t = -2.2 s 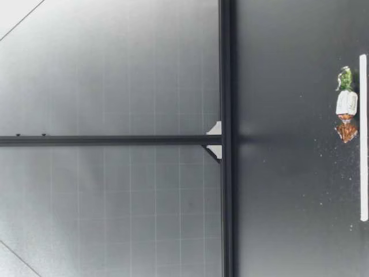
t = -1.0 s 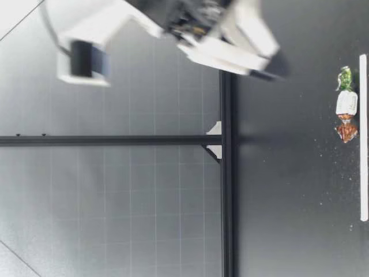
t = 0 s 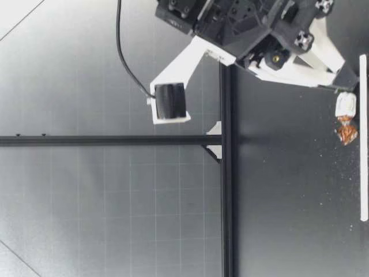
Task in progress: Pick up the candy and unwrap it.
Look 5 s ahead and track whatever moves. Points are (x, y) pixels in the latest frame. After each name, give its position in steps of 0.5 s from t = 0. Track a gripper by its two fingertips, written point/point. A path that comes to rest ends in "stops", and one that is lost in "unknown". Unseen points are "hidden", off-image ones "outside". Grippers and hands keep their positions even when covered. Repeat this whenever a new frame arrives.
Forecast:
candy in green, white and orange wrapper: (346, 107) (272, 129) (199, 151) (171, 161) (165, 162) (172, 161) (172, 156) (171, 152) (174, 153) (169, 156) (173, 157)
robot's left gripper: outside outside (129, 239)/(137, 260) (149, 195)/(159, 208) (157, 185)/(163, 192) (162, 188)/(162, 188) (170, 194)/(170, 194) (171, 180)/(171, 180) (163, 193)/(163, 193) (164, 183)/(164, 183) (167, 190)/(167, 190)
robot's right gripper: (344, 82)/(329, 82) (301, 88)/(301, 88) (196, 119)/(196, 119) (174, 130)/(174, 130) (170, 130)/(170, 130) (173, 129)/(173, 129) (176, 107)/(176, 107) (167, 133)/(167, 133) (172, 113)/(172, 113) (167, 125)/(167, 125) (159, 139)/(161, 132)

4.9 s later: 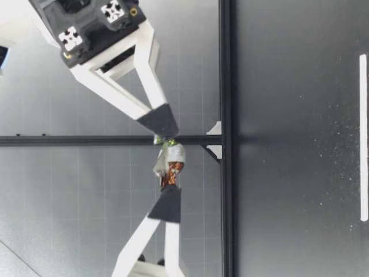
candy in green, white and orange wrapper: (170, 159) (181, 158) (180, 163) (176, 165) (174, 171) (174, 173) (175, 174) (175, 173) (180, 163) (188, 151) (279, 131)
robot's left gripper: (169, 188)/(169, 188) (170, 198)/(170, 198) (160, 201)/(160, 201) (152, 199)/(152, 199) (152, 201)/(152, 201) (145, 204)/(147, 207) (171, 194)/(163, 209) (182, 184)/(171, 183) (206, 181)/(206, 172) (198, 195)/(202, 196) (176, 196)/(177, 198)
robot's right gripper: (163, 137)/(166, 129) (155, 135)/(155, 132) (138, 156)/(141, 150) (150, 165)/(155, 158) (155, 163)/(156, 162) (152, 165)/(152, 164) (154, 166)/(154, 166) (156, 171)/(157, 170) (142, 165)/(142, 164) (165, 144)/(165, 144) (179, 138)/(178, 132)

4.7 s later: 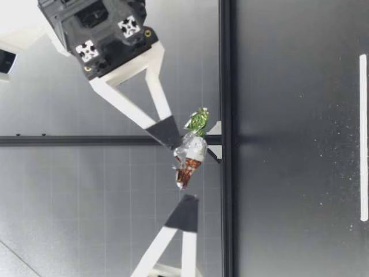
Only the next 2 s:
candy in green, white and orange wrapper: (191, 148) (337, 119) (339, 122) (341, 126) (342, 128)
robot's left gripper: (184, 195)/(187, 197) (166, 199)/(165, 201) (132, 205)/(130, 208) (101, 212)/(95, 216) (69, 221)/(59, 227)
robot's right gripper: (169, 141)/(169, 141) (178, 134)/(177, 128) (111, 94)/(120, 97) (79, 75)/(94, 83) (41, 64)/(63, 75)

